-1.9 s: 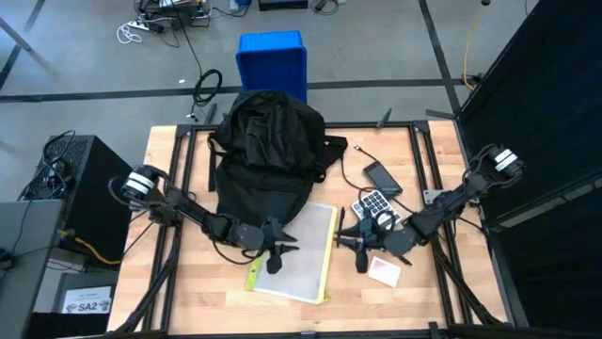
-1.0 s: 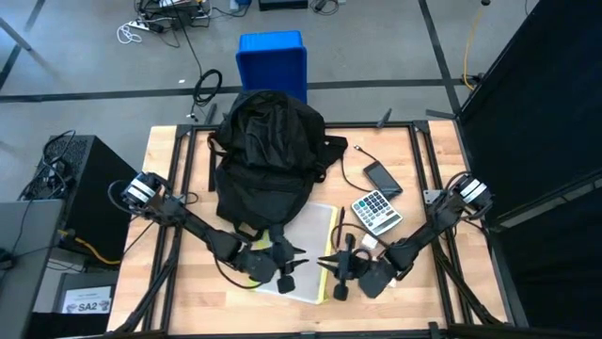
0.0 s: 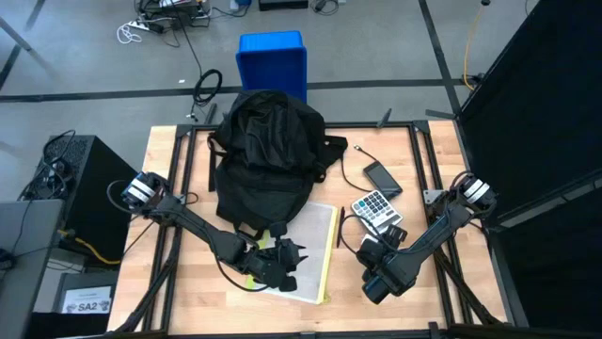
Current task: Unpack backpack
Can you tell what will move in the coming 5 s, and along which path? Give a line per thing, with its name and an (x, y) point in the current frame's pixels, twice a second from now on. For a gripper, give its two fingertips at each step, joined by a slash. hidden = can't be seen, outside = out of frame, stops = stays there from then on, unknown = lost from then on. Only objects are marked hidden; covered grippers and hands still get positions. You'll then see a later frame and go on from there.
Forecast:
white calculator: (376, 213) (376, 213) (375, 212) (371, 207) (367, 202) stops
robot's left gripper: (306, 249)/(307, 254) (306, 249)/(307, 255) (306, 249)/(307, 255) (306, 249)/(307, 255) (305, 250)/(306, 256) (304, 250)/(305, 255) (304, 251)/(304, 256) (302, 251)/(303, 257) (302, 253)/(303, 259) (300, 253)/(300, 259) (276, 242)/(277, 248)
robot's right gripper: (374, 253)/(380, 242) (376, 247)/(381, 235) (376, 250)/(379, 239) (363, 246)/(369, 229) (364, 241)/(367, 232) (343, 254)/(345, 245) (337, 261)/(338, 252) (342, 260)/(344, 251) (332, 265)/(333, 256) (318, 267)/(319, 258) (305, 248)/(308, 239)

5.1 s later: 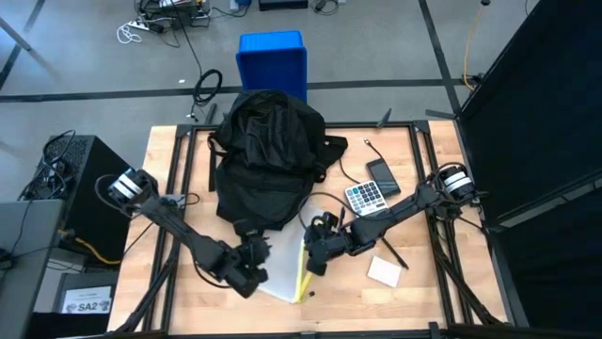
mesh zipper pouch with yellow trim: (282, 245) (292, 245) (302, 246) (309, 246) stops
black pen: (340, 227) (343, 227) (346, 227) (347, 227) hidden (353, 228) stops
robot's left gripper: (269, 239)/(271, 244) (251, 240)/(253, 245) (272, 247)/(273, 251) (278, 253)/(279, 258) stops
robot's right gripper: (304, 247)/(307, 238) (310, 248)/(314, 240) (308, 249)/(311, 241) (309, 253)/(312, 243) (316, 260)/(319, 245) (356, 263)/(359, 250) (377, 280)/(382, 260) (381, 282)/(386, 260) (369, 277)/(372, 261) (353, 268)/(357, 252) (329, 272)/(331, 256)

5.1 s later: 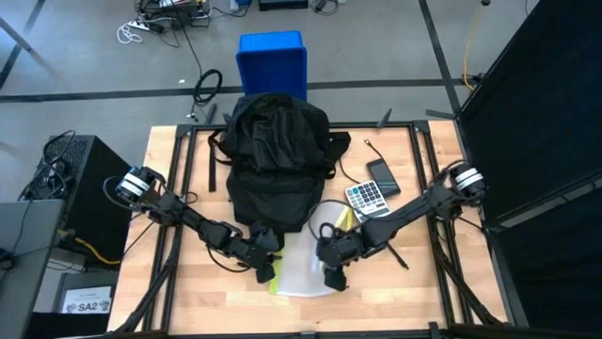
black pen: (394, 251) (394, 251) (394, 251) (394, 252) (394, 252) (394, 252) (384, 256) (367, 266) (344, 261) (332, 258) (347, 272)
robot's right gripper: (322, 275)/(324, 259) (307, 284)/(307, 267) (320, 277)/(321, 261) (350, 258)/(354, 240) (386, 250)/(392, 238) (388, 252)/(392, 246) (383, 249)/(383, 249) (362, 267)/(362, 267) (337, 262)/(337, 262) (318, 246)/(319, 243) (332, 263)/(334, 254)

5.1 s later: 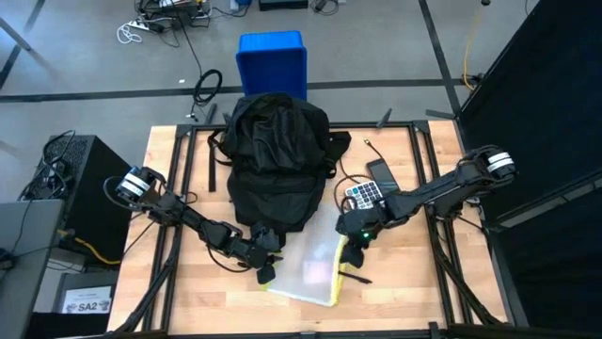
black pen: (351, 276) (351, 276) (350, 275) (339, 270) (326, 265) (315, 264) (302, 267) (294, 272) stops
robot's right gripper: (340, 261)/(342, 253) (365, 278)/(366, 269) (368, 284)/(369, 276) (352, 276)/(353, 275) (350, 274)/(350, 274) (334, 268)/(334, 268) (316, 270)/(316, 270) (320, 278)/(320, 273) (354, 257)/(357, 249) (355, 242)/(358, 237) (358, 242)/(358, 241)

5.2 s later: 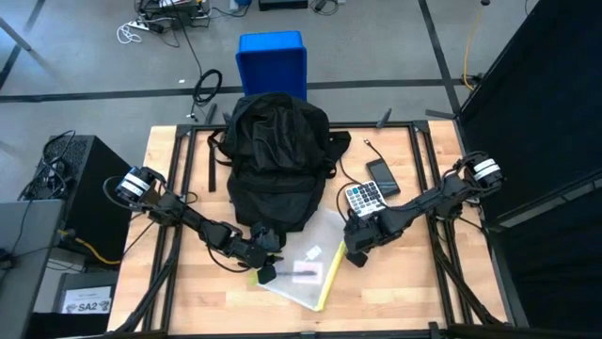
black pen: hidden hidden (362, 273) (355, 281) stops
robot's right gripper: (360, 246)/(360, 246) (386, 278)/(386, 278) (374, 287)/(374, 287) (363, 298)/(363, 298) (357, 297)/(358, 293) (363, 291)/(365, 284) (361, 295)/(366, 284) (367, 284)/(367, 283) (366, 293)/(366, 293) (362, 286)/(362, 286) (347, 285)/(347, 285)

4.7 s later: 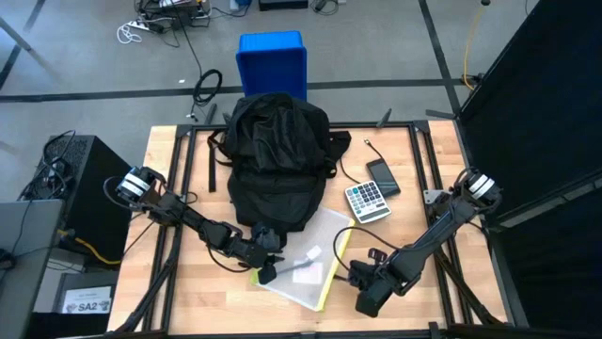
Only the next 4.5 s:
pink sticky note pad: (308, 272) (306, 272) (305, 272) (305, 272) (303, 273) (297, 275) stops
black pen: (355, 282) (355, 282) (355, 281) (356, 280) (349, 271) (329, 263) (307, 258) (298, 258) stops
robot's right gripper: (360, 286)/(360, 286) (336, 278)/(336, 278) (349, 284)/(349, 281) (357, 284)/(359, 273) (350, 272)/(350, 271) (328, 268)/(328, 268) (313, 258)/(313, 258) (320, 263)/(321, 255) (361, 236)/(363, 228) (373, 215)/(376, 207)

